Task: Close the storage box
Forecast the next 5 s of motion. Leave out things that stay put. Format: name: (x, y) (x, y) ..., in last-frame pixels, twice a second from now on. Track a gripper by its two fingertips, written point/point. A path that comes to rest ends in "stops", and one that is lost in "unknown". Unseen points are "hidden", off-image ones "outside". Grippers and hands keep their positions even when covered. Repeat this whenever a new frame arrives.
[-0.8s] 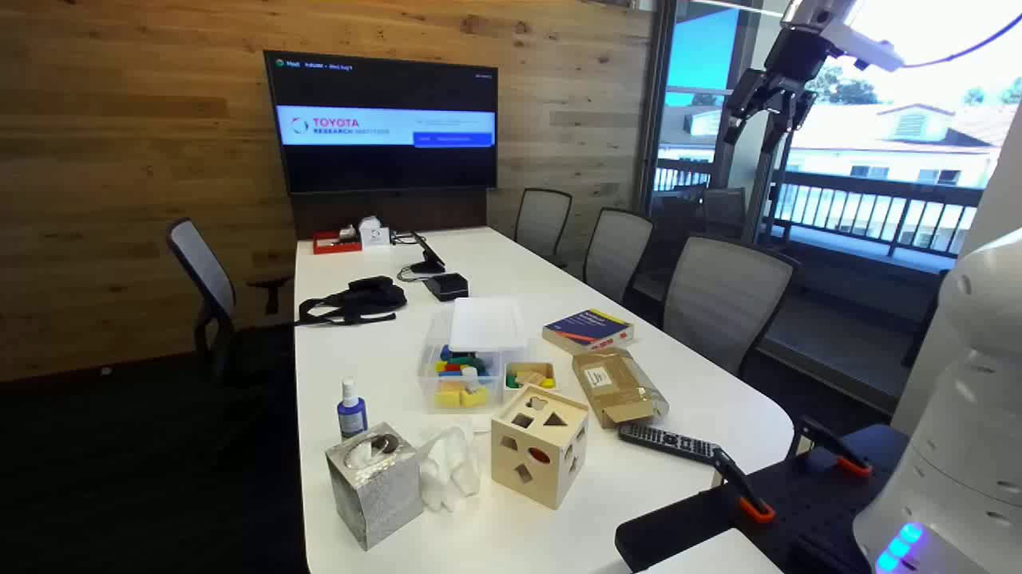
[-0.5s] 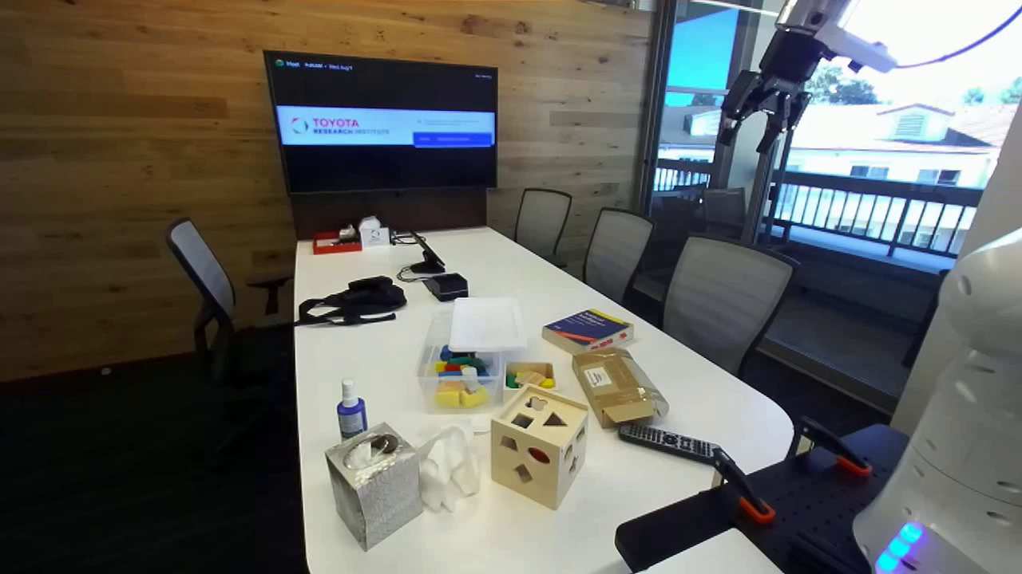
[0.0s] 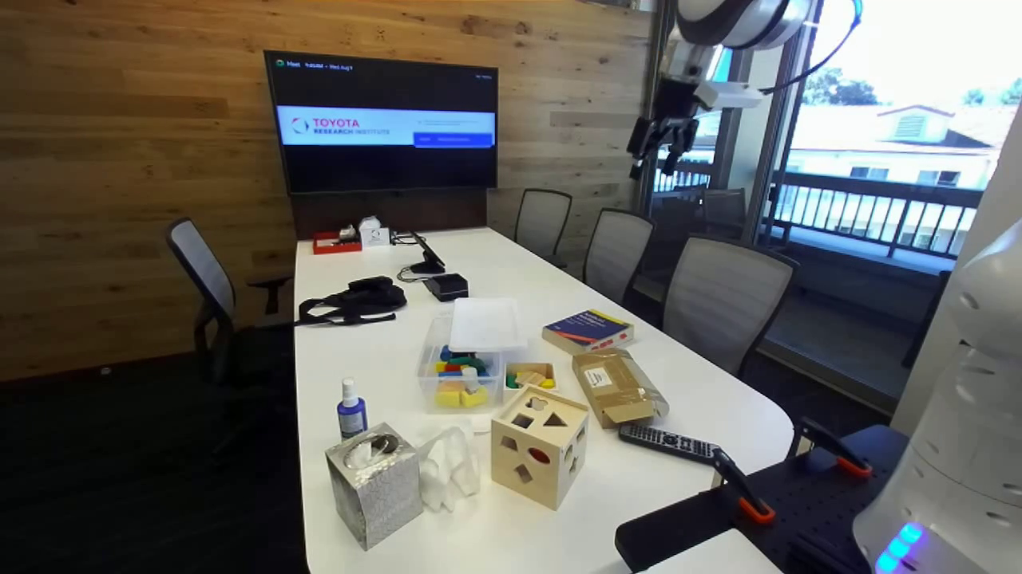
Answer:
translucent white plastic lid: (487, 324) (487, 324) (487, 324) (487, 324) (487, 324) (487, 323) (487, 319) (483, 316) (471, 320) (468, 325) (465, 330)
gripper: (666, 172)/(637, 176) (584, 214)/(565, 230) (523, 262)/(513, 285) (492, 315)/(483, 340) (487, 325)/(479, 351) (493, 340)/(487, 357) (488, 335)/(485, 344) (486, 327)/(484, 337) (475, 334)/(473, 344) (473, 336)/(471, 347) (468, 346)/(466, 357)

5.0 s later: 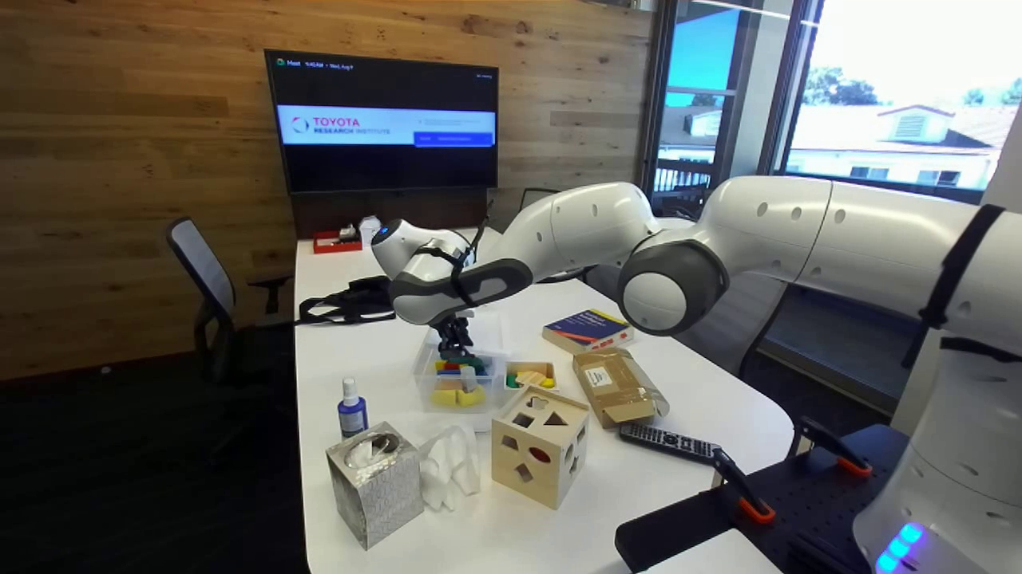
translucent white plastic lid: (465, 330) (461, 336) (459, 343) (464, 348) (468, 351) stops
gripper: (468, 346)/(466, 357) (459, 356)/(458, 367) (463, 363)/(461, 373) (466, 370)/(465, 380) (468, 376)/(467, 385) (472, 382)/(470, 397) (473, 383)/(470, 400) (483, 388)/(479, 403) (487, 390)/(484, 405) (492, 390)/(491, 403) (490, 376)/(489, 388)

